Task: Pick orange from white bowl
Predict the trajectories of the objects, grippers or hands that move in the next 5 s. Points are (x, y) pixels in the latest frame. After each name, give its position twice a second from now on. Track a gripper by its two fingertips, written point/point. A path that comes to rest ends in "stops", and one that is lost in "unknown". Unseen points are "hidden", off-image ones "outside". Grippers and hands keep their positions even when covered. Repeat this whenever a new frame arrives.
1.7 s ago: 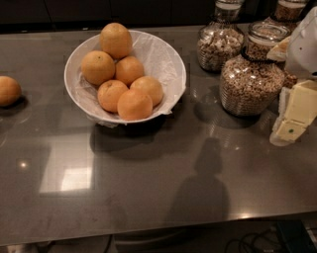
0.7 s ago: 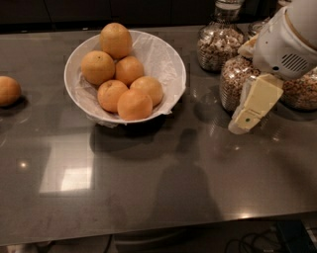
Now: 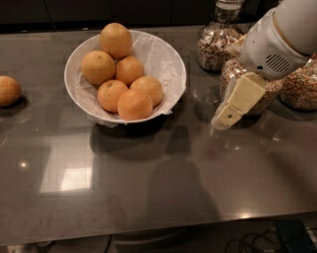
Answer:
robot gripper with cream fingers: (217, 126)/(226, 50) (194, 124)/(206, 52) (183, 124)/(198, 54) (168, 126)/(188, 59) (139, 124)/(166, 61) (121, 120)/(151, 61) (117, 115)/(151, 63) (114, 112)/(150, 65) (111, 111)/(148, 68) (109, 110)/(147, 70) (109, 112)/(145, 73)

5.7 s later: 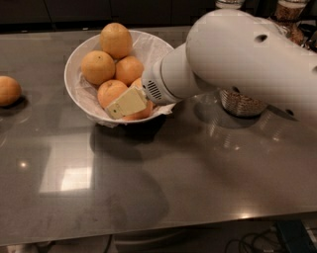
robot gripper with cream fingers: (109, 114)/(143, 78) (112, 113)/(144, 78) (111, 115)/(144, 81) (114, 117)/(145, 85) (114, 112)/(144, 83) (112, 107)/(141, 79) (111, 108)/(141, 81) (109, 112)/(140, 85) (111, 113)/(140, 87) (114, 113)/(139, 89) (116, 112)/(140, 90)

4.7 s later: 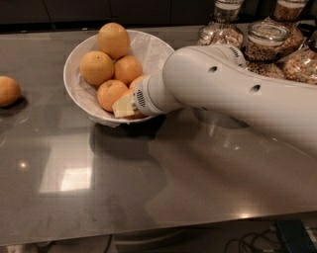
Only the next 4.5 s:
orange: (134, 104) (135, 103) (136, 102) (135, 102) (129, 98) (122, 73) (123, 67) (130, 62) (150, 47) (163, 38)
robot gripper with cream fingers: (115, 112)/(140, 90) (117, 111)/(141, 90) (119, 110)/(142, 90) (117, 109)/(141, 90) (111, 106)/(135, 85) (101, 85)/(129, 61) (102, 82)/(130, 55) (110, 78)/(135, 49) (136, 66)/(152, 33) (153, 58)/(162, 23)

